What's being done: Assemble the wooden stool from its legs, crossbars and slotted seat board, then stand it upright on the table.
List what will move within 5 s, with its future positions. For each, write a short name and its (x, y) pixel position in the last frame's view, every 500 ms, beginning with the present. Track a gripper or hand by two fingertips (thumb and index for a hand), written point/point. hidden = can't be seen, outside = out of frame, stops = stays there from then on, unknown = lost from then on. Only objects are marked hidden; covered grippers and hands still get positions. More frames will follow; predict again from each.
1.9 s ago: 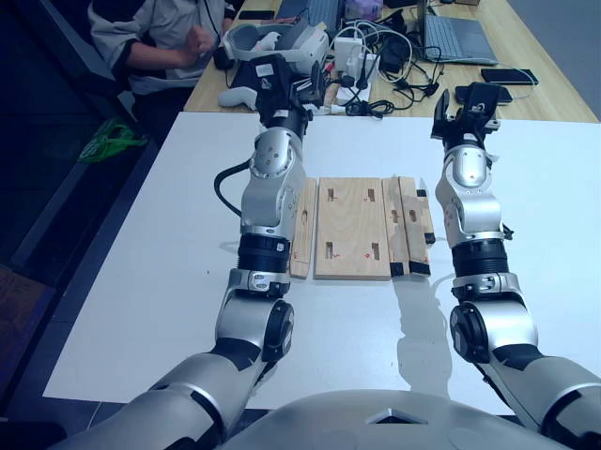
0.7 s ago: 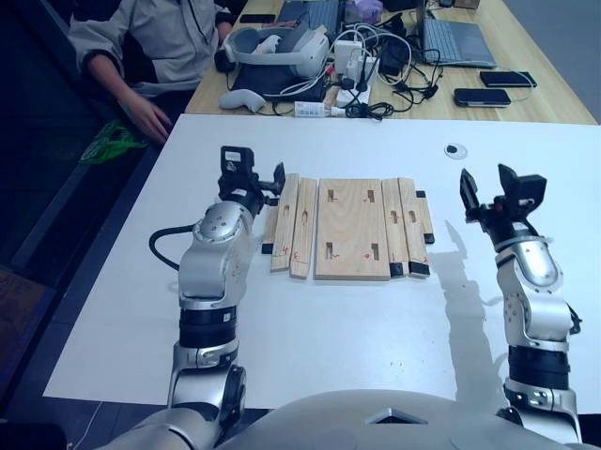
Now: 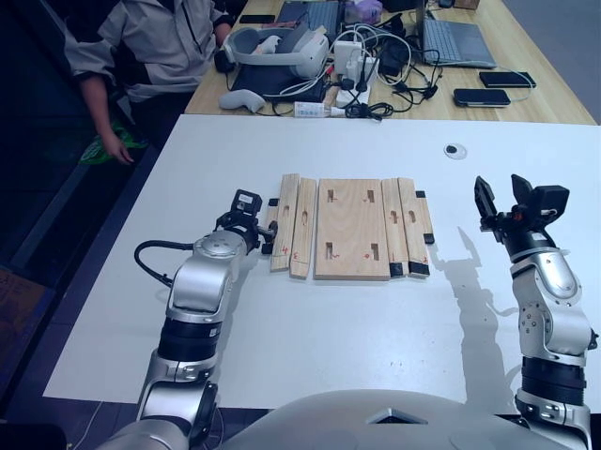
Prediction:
short wooden crossbar with black ends: (270, 226) (270, 226) (272, 228) (273, 229) (271, 229) (272, 221) (299, 187) (326, 153) (352, 133) (371, 141) (377, 145)
left gripper: (243, 220)/(274, 224) (247, 230)/(275, 233) (254, 233)/(277, 234) (261, 236)/(282, 238) (262, 241)/(279, 243) (265, 237)/(274, 239) (289, 205)/(298, 208) (313, 172)/(321, 176) (340, 153)/(347, 158) (362, 157)/(367, 162) (367, 159)/(373, 164)
right gripper: (478, 176)/(513, 174) (484, 171)/(518, 169) (485, 172)/(519, 171) (486, 170)/(521, 170) (489, 164)/(524, 164) (481, 156)/(515, 157) (435, 144)/(458, 157) (389, 132)/(402, 157) (358, 129)/(366, 160) (347, 143)/(355, 171) (341, 148)/(348, 176)
human hand on the left: (129, 154)/(130, 163) (114, 157)/(113, 168) (176, 116)/(177, 127) (168, 125)/(168, 137) (176, 118)/(175, 129) (177, 110)/(178, 119) (165, 68)/(176, 73) (154, 27)/(174, 28) (145, 1)/(166, 0) (165, 28)/(182, 35) (182, 79)/(194, 87)

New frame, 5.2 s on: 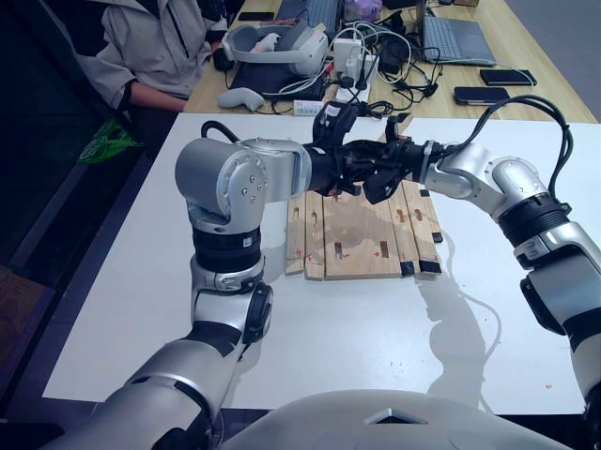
short wooden crossbar with black ends: (377, 144) (377, 146) (376, 149) (371, 151) (366, 156) (368, 157) (395, 126) (372, 124) (341, 135) (334, 133) (382, 133)
left gripper: (367, 159)/(373, 164) (366, 163)/(371, 168) (363, 166)/(369, 171) (358, 169)/(363, 173) (354, 172)/(359, 176) (357, 170)/(363, 176) (316, 142)/(328, 145) (306, 97)/(324, 101) (316, 78)/(333, 83) (312, 77)/(327, 80) (289, 65)/(304, 66)
right gripper: (341, 147)/(347, 175) (338, 146)/(344, 177) (337, 147)/(343, 179) (341, 151)/(354, 181) (349, 148)/(360, 172) (351, 157)/(359, 170) (379, 128)/(388, 128) (357, 121)/(368, 114) (326, 130)/(338, 124) (320, 130)/(332, 125) (369, 127)/(377, 123)
human hand on the left: (185, 100)/(192, 107) (186, 81)/(195, 89) (187, 70)/(197, 79) (186, 89)/(193, 95) (185, 99)/(192, 106) (186, 102)/(192, 109) (159, 78)/(171, 90) (161, 81)/(174, 93) (178, 92)/(188, 101) (185, 90)/(193, 97) outside

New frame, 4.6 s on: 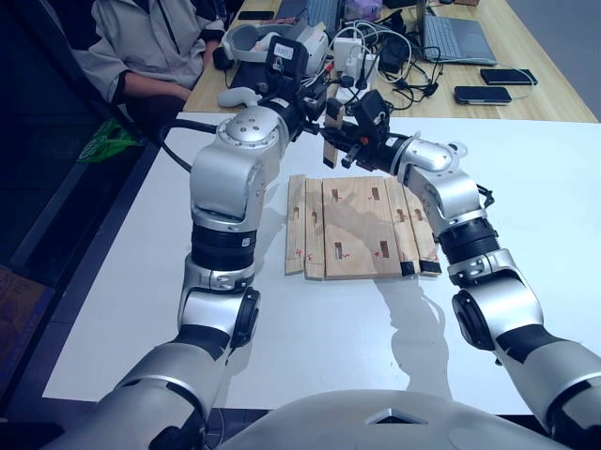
short wooden crossbar with black ends: (332, 133) (394, 133) (421, 168) (422, 199) (419, 192) (415, 188) (410, 186) (413, 181) (420, 174) (424, 169) (415, 168)
black-tipped wooden leg marked 1: (401, 226) (401, 226) (401, 226) (401, 226) (401, 226) (401, 226) (401, 226) (405, 219) (413, 208) (417, 200) (409, 199)
black-tipped wooden leg marked 2: (420, 226) (420, 226) (420, 226) (420, 226) (420, 226) (420, 226) (420, 226) (426, 224) (437, 220) (445, 217) (445, 217)
left gripper: (311, 77)/(326, 80) (283, 61)/(298, 63) (271, 76)/(285, 78) (272, 103)/(285, 104) (278, 119)/(289, 118) (284, 123)/(293, 122) (299, 92)/(310, 91) (303, 74)/(314, 73) (293, 71)/(304, 69) (286, 68)/(296, 66) (288, 66)/(298, 64)
right gripper: (319, 130)/(331, 126) (381, 126)/(389, 123) (410, 162)/(416, 159) (414, 196)/(420, 193) (413, 190)/(419, 186) (409, 187)/(416, 183) (404, 184)/(411, 180) (408, 179)/(414, 175) (414, 172)/(421, 168) (417, 162)/(425, 159) (408, 143)/(421, 140)
human hand on the left: (186, 89)/(193, 97) outside outside outside outside outside outside outside outside (196, 75)/(203, 82) outside

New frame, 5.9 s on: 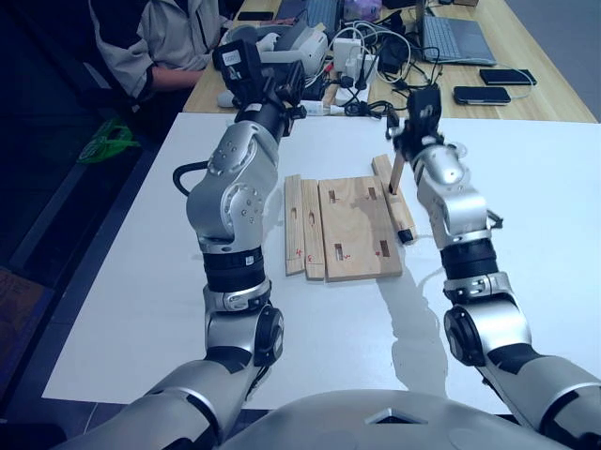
short wooden crossbar with black ends: (399, 166) (399, 165) (398, 165) (398, 165) (403, 166) (402, 167) (392, 172) (379, 180) (369, 185) (370, 179) (371, 172)
black-tipped wooden leg marked 1: (394, 199) (394, 199) (394, 199) (394, 199) (396, 198) (396, 198) (397, 197) (399, 196) (401, 194) (401, 190) (402, 185)
right gripper: (391, 108)/(413, 105) (394, 118)/(406, 117) (390, 122)/(402, 120) (385, 124)/(398, 121) (419, 57)/(437, 60) (426, 108)/(445, 111) (416, 152)/(434, 153) (404, 160)/(423, 162) (395, 167)/(413, 169) (396, 170)/(410, 170) (396, 173)/(408, 172)
human hand on the left: outside (160, 37)/(166, 46) (171, 49)/(178, 58) (186, 66)/(192, 73) (193, 75)/(198, 80) (191, 66)/(201, 68) (185, 58)/(197, 60) (176, 52)/(190, 57) (169, 47)/(185, 55) (171, 46)/(187, 53) (174, 44)/(190, 51)
human hand on the right: outside outside outside (194, 72)/(182, 83) (193, 74)/(179, 87) (195, 63)/(185, 76) (191, 55)/(181, 68) (183, 50)/(170, 64) (176, 47)/(162, 62) (178, 45)/(165, 60) (180, 43)/(168, 59)

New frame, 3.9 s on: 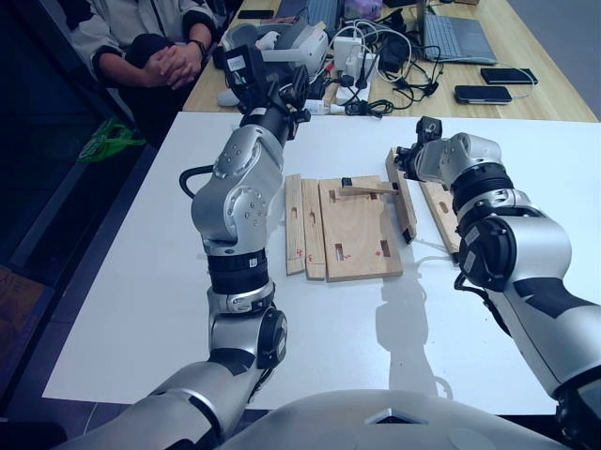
short wooden crossbar with black ends: (369, 187) (370, 180) (371, 174) (378, 130) (392, 62) (401, 120) (402, 135) (396, 140) (396, 158) (399, 178) (394, 200)
black-tipped wooden leg marked 1: (401, 195) (401, 191) (402, 186) (408, 144) (422, 75) (433, 127) (426, 134) (390, 120) (372, 124) (369, 141) (365, 155)
left gripper: (297, 67)/(305, 66) (298, 68)/(307, 66) (300, 69)/(309, 67) (287, 65)/(296, 63) (264, 63)/(275, 62) (280, 97)/(301, 99) (301, 92)/(321, 94) (336, 61)/(337, 64) (384, 72)/(370, 79) (388, 96)/(375, 99) (386, 120)/(374, 119)
right gripper: (395, 166)/(413, 169) (396, 169)/(411, 170) (396, 172)/(408, 172) (403, 138)/(414, 136) (419, 76)/(429, 73) (430, 124)/(439, 121) (423, 128)/(433, 127) (393, 118)/(405, 115) (377, 126)/(390, 120) (375, 142)/(388, 131) (373, 158)/(385, 142)
human hand on the left: (168, 48)/(184, 55) (171, 46)/(187, 54) (173, 44)/(189, 52) (175, 43)/(191, 51) (176, 45)/(192, 51) (181, 47)/(196, 53) (188, 48)/(199, 54) (194, 50)/(203, 55) stops
human hand on the right: (176, 47)/(161, 62) (178, 45)/(164, 60) (180, 43)/(167, 59) (181, 42)/(168, 58) (182, 43)/(168, 58) (186, 45)/(174, 60) (192, 47)/(183, 61) (198, 48)/(189, 62) stops

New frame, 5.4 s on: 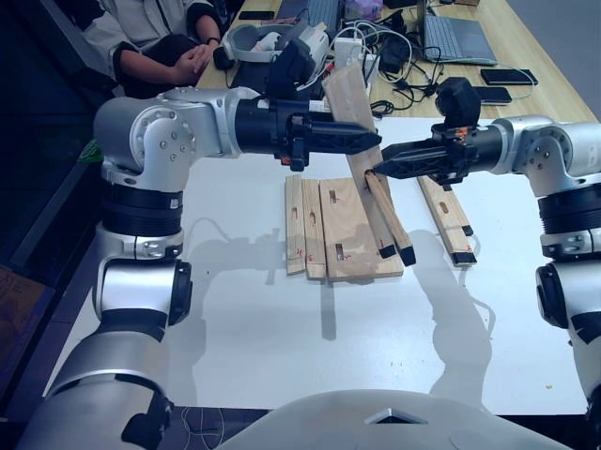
short wooden crossbar with black ends: (390, 215) (378, 176) (351, 149) (332, 145) (342, 150) (353, 146) (363, 144) (366, 147) (357, 149) (352, 149) (354, 144)
slotted wooden seat board: (358, 229) (358, 229) (358, 229) (359, 229) (366, 232) (371, 235) (376, 237) (376, 237) (375, 236) (369, 227) (369, 221)
black-tipped wooden leg marked 1: (362, 166) (340, 144) (306, 138) (286, 144) (296, 150) (309, 153) (320, 155) (322, 154) (315, 155) (307, 150) (309, 145)
left gripper: (382, 139)/(371, 134) (350, 126)/(340, 122) (309, 125)/(301, 121) (288, 131)/(282, 126) (298, 139)/(291, 134) (309, 139)/(301, 134) (318, 140)/(310, 134) (322, 139)/(315, 133) (315, 141)/(307, 135) (309, 136)/(301, 131) (311, 130)/(304, 124)
right gripper: (372, 169)/(382, 152) (403, 118)/(413, 109) (430, 112)/(438, 108) (379, 201)/(395, 193) (367, 233)/(382, 220) (360, 242)/(374, 229) (355, 250)/(367, 235) (355, 250)/(367, 235) (356, 252)/(368, 236) (348, 244)/(361, 229) (340, 228)/(355, 214)

